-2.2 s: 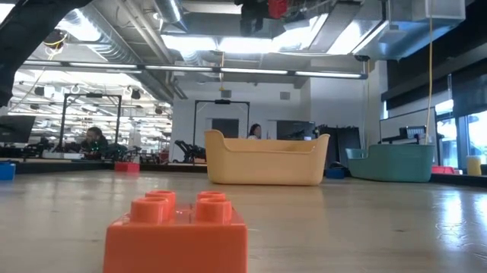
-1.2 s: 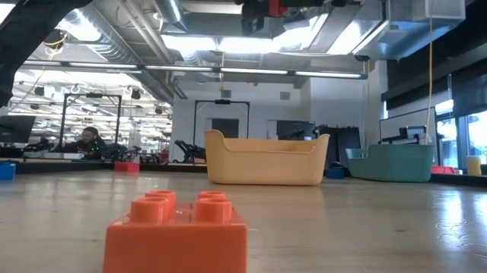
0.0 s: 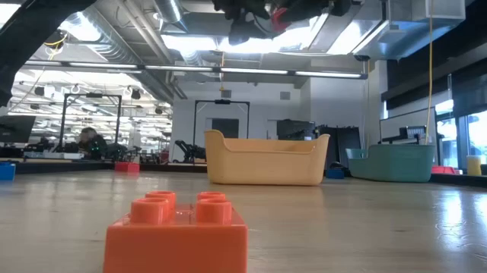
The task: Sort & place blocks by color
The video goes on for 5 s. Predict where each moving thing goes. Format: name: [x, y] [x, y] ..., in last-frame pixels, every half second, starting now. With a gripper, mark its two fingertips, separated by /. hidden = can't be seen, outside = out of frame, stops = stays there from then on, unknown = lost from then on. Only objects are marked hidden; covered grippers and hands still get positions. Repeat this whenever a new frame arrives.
red block: [280, 20] [330, 20] [370, 20] hidden hidden hidden hidden hidden hidden hidden hidden
robot's left gripper: [267, 35]/[270, 18] [249, 37]/[253, 24] [247, 38]/[250, 27] [248, 36]/[249, 25] [240, 39]/[239, 28] stops
robot's right gripper: [280, 17]/[275, 16] [306, 16]/[303, 17] [386, 19]/[383, 23] [467, 23]/[463, 33] outside outside outside outside outside outside outside

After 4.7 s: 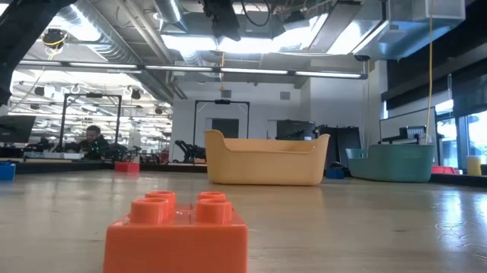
robot's left gripper: [240, 39]/[239, 28] [240, 39]/[239, 28] [240, 39]/[239, 28] [234, 41]/[233, 29] [202, 45]/[205, 35] [141, 44]/[146, 34] [60, 27]/[77, 16] outside outside outside outside
robot's right gripper: outside outside outside [456, 64]/[460, 86] [366, 44]/[365, 60] [339, 37]/[337, 47] [325, 30]/[324, 39] [320, 33]/[321, 40] [316, 29]/[318, 37] stops

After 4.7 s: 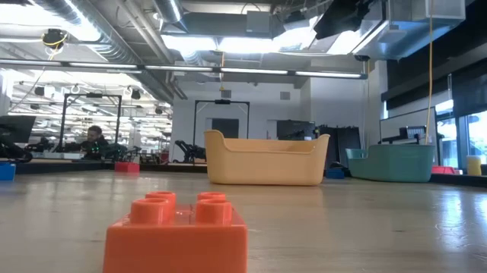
orange block: hidden hidden hidden hidden hidden hidden hidden hidden hidden [89, 86] [196, 66]
robot's left gripper: outside outside outside outside outside outside outside outside outside [100, 101]/[97, 95] [201, 74]/[205, 67]
robot's right gripper: [316, 29]/[318, 36] [316, 29]/[318, 37] [316, 29]/[318, 37] [316, 28]/[318, 36] outside/[318, 12] outside/[319, 7] outside/[319, 7] outside outside outside/[326, 15] [340, 20]/[331, 33]

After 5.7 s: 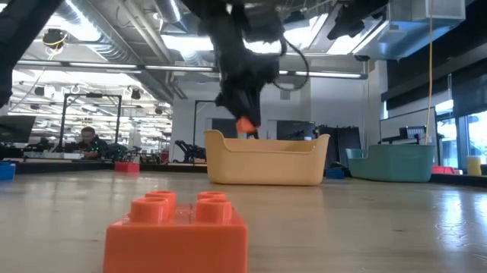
blue block: [334, 173] [334, 173] [334, 173] [334, 173] [334, 173] [334, 173] [334, 173] [334, 173] [333, 173] [327, 174] [323, 174]
robot's left gripper: [252, 129]/[257, 126] [247, 150]/[252, 149] [244, 159]/[251, 159] [247, 139]/[255, 137] [208, 91]/[216, 88] [200, 85]/[208, 83] stops
robot's right gripper: [338, 24]/[330, 36] [338, 23]/[330, 35] [338, 23]/[330, 35] [338, 24]/[330, 36] [330, 43]/[334, 53] [324, 90]/[336, 96] [329, 150]/[339, 150] [331, 172]/[339, 170] [334, 174]/[342, 173] [331, 173]/[338, 174] [320, 171]/[332, 172]

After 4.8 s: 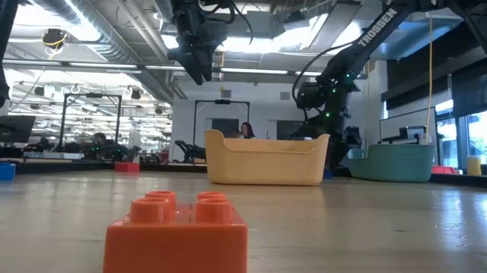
blue block: [323, 174] [323, 174] [336, 172] [342, 174] [344, 174] [349, 174] [342, 162] hidden hidden hidden hidden
robot's right gripper: [321, 171]/[332, 172] [320, 171]/[333, 172] [325, 175]/[337, 177] [328, 174]/[338, 177] [337, 175]/[347, 177] [348, 180]/[355, 180] [339, 166]/[345, 167] [345, 144]/[351, 143] [389, 154]/[394, 152] [388, 160]/[396, 156] [380, 130]/[389, 128]

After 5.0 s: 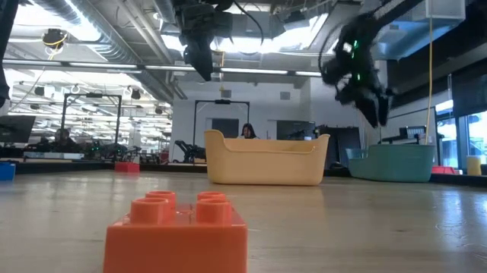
robot's left gripper: [210, 80]/[211, 73] [184, 80]/[186, 71] [155, 87]/[165, 88] [127, 127]/[141, 130] [126, 150]/[140, 150] [120, 153]/[134, 155] [124, 167]/[137, 167] [118, 176]/[131, 177] [114, 174]/[127, 176] [113, 173]/[126, 175] [117, 174]/[127, 176]
robot's right gripper: [380, 130]/[389, 128] [372, 70]/[380, 74] [374, 38]/[378, 47] [375, 32]/[372, 41] [362, 27]/[361, 37] [357, 25]/[357, 35] stops

